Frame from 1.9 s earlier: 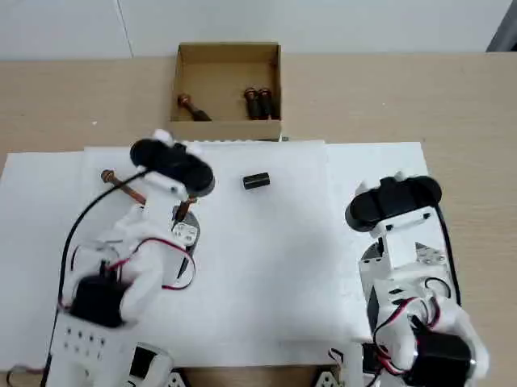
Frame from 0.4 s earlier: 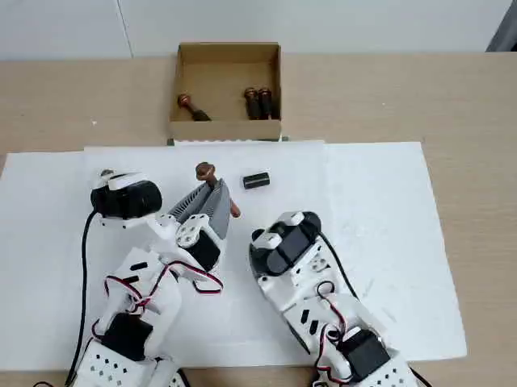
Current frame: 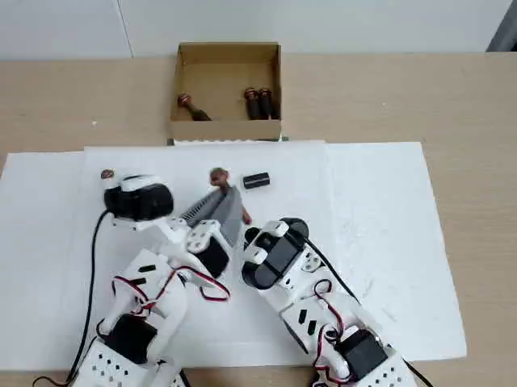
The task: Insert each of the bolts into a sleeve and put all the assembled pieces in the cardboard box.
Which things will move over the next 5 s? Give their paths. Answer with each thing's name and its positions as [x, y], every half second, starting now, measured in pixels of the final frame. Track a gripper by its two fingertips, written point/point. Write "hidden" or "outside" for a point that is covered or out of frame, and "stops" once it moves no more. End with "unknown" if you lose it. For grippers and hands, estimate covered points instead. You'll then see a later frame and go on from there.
copper bolt: [233, 198] [238, 201] [246, 213] [255, 227] hidden [284, 231] hidden hidden hidden [261, 64] hidden
black sleeve: [255, 238] [259, 235] [261, 233] hidden hidden hidden hidden hidden [303, 90] [270, 73] hidden
left gripper: [221, 188]/[235, 186] [226, 190]/[240, 188] [236, 203]/[250, 201] [242, 216]/[258, 216] [233, 210]/[262, 214] [181, 191]/[201, 193] [137, 202]/[145, 201] [129, 221]/[136, 220] [129, 226]/[137, 224] stops
right gripper: [246, 243]/[263, 231] [250, 240]/[266, 228] [252, 238]/[268, 227] [253, 238]/[269, 227] [253, 238]/[269, 227] [265, 235]/[282, 225] [298, 227]/[314, 219] [316, 196]/[334, 190] [301, 116]/[318, 110] [262, 78]/[279, 72] [238, 82]/[254, 76]

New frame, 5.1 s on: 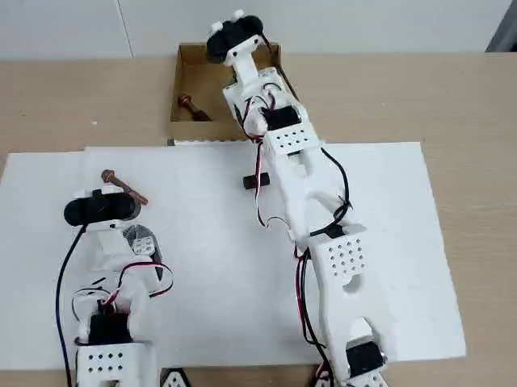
right gripper: [233, 85]/[250, 78] [239, 95]/[259, 87] [245, 105]/[269, 97] [256, 151]/[273, 135] [253, 182]/[265, 161] [254, 192]/[263, 167] [255, 191]/[261, 169] [257, 186]/[260, 170] [256, 174]/[263, 159] [261, 153]/[273, 141] [297, 168]/[313, 159]

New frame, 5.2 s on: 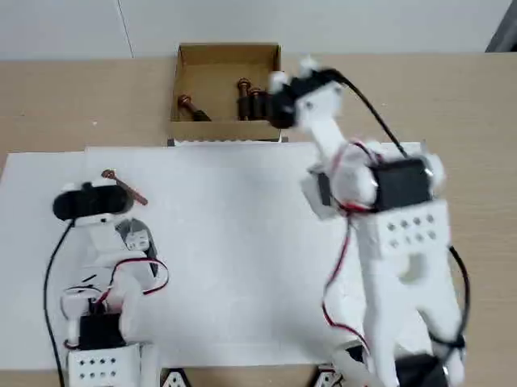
copper bolt: [124, 187] [124, 187] [124, 187] [124, 187] [124, 187] [122, 187] [115, 188] [114, 179] [125, 177] [141, 185] [158, 193]
black sleeve: hidden [354, 235] [354, 238] [355, 243] [353, 245] [352, 245] [355, 237] hidden hidden hidden [307, 208]
left gripper: [124, 219]/[132, 218] [109, 207]/[129, 200] [102, 197]/[127, 186] [100, 189]/[125, 173] [104, 185]/[122, 172] [108, 183]/[121, 174] [102, 184]/[113, 176] [102, 171]/[114, 164] [114, 165]/[129, 160] [130, 170]/[148, 166] [144, 178]/[161, 170]
right gripper: [318, 185]/[335, 177] [338, 225]/[355, 218] [346, 243]/[364, 238] [346, 248]/[364, 243] [345, 250]/[362, 245] [344, 250]/[362, 244] [347, 243]/[364, 238] [351, 237]/[369, 233] [351, 228]/[369, 224] [348, 214]/[366, 210] [296, 213]/[316, 205]

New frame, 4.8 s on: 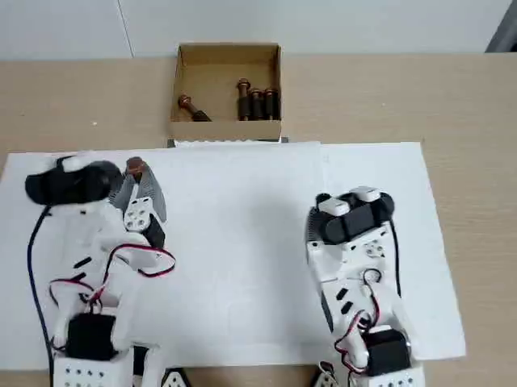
copper bolt: [141, 186] [183, 203] [206, 210] [215, 208] [218, 207] [222, 213] [229, 224] [235, 235] [237, 236] [237, 236] [241, 239]
black sleeve: [326, 204] [280, 215] [251, 227] [242, 233] stops
left gripper: [129, 173]/[145, 164] [166, 185]/[183, 178] [185, 190]/[205, 183] [193, 189]/[213, 182] [196, 187]/[216, 180] [201, 194]/[221, 188] [208, 206]/[229, 201] [216, 218]/[237, 214] [217, 220]/[243, 220] [217, 220]/[246, 223] [216, 218]/[250, 225]
right gripper: [314, 209]/[334, 202] [269, 220]/[289, 210] [240, 233]/[259, 219] [231, 238]/[248, 222] stops

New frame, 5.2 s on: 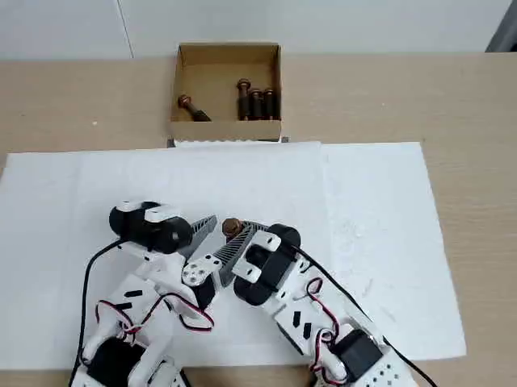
copper bolt: [243, 241] [249, 237] [298, 220] [291, 170] [266, 113] [242, 56] [222, 77] hidden hidden [235, 85] [235, 85]
black sleeve: [242, 237] [248, 234] [297, 218] [290, 170] [266, 115] [242, 60] [222, 81] hidden hidden [231, 101] [231, 101]
left gripper: [215, 216]/[252, 226] [169, 196]/[182, 198] [152, 211]/[160, 211] [151, 218]/[159, 218] [152, 221]/[160, 221] stops
right gripper: [230, 239]/[247, 223] [236, 235]/[254, 218] [285, 215]/[304, 206] [279, 169]/[298, 163] [256, 118]/[275, 112] [234, 66]/[251, 61] [214, 85]/[230, 78] [211, 81]/[235, 72] [234, 73]/[260, 64] [264, 64]/[290, 56] [310, 92]/[334, 86]

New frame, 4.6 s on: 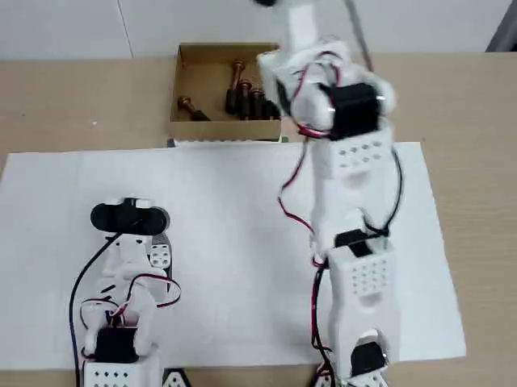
right gripper: [270, 62]/[296, 55] [320, 99]/[343, 94] [371, 137]/[391, 133] [379, 180]/[395, 177] [360, 227]/[370, 225] [356, 229]/[366, 227] [355, 236]/[364, 234] stops

